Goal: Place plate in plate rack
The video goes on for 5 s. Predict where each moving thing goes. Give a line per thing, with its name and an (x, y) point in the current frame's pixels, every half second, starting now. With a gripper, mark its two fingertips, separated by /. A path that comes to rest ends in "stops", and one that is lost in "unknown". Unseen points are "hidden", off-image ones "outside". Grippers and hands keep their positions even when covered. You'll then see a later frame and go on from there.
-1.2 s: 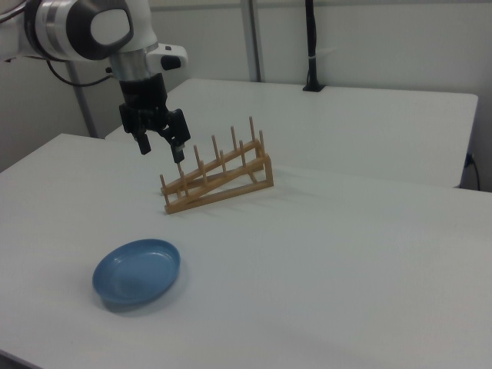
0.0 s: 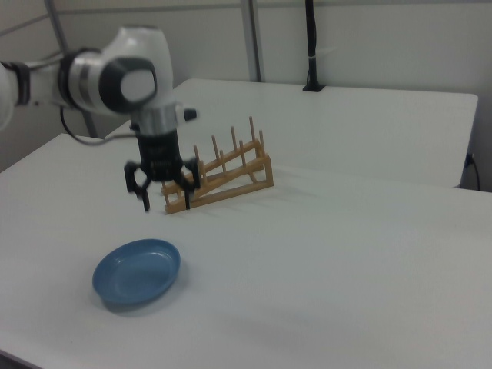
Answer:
blue plate: (137, 271) (137, 271) (138, 261) (143, 231) (151, 201) (172, 170) (193, 138) (210, 114) (205, 123) (207, 121) (209, 119)
gripper: (188, 207)/(149, 210) (189, 258)/(163, 262) (181, 258)/(178, 259) (182, 242)/(181, 242) (187, 178)/(185, 179) (195, 127)/(193, 127) (210, 99)/(209, 99) (222, 111)/(221, 111) stops

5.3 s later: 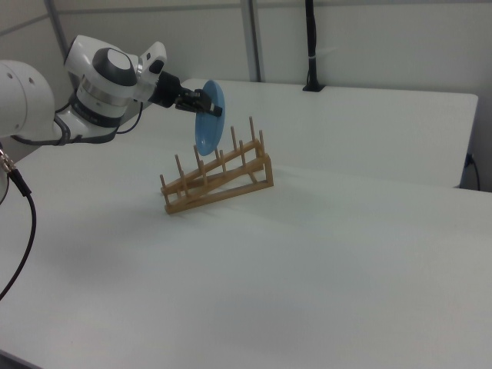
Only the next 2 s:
blue plate: (210, 118) (212, 127) (213, 136) (215, 146) (215, 146)
gripper: (221, 112)/(220, 113) (223, 114)/(223, 114) (223, 125)/(219, 127) (222, 117)/(206, 122) (194, 128)/(171, 125)

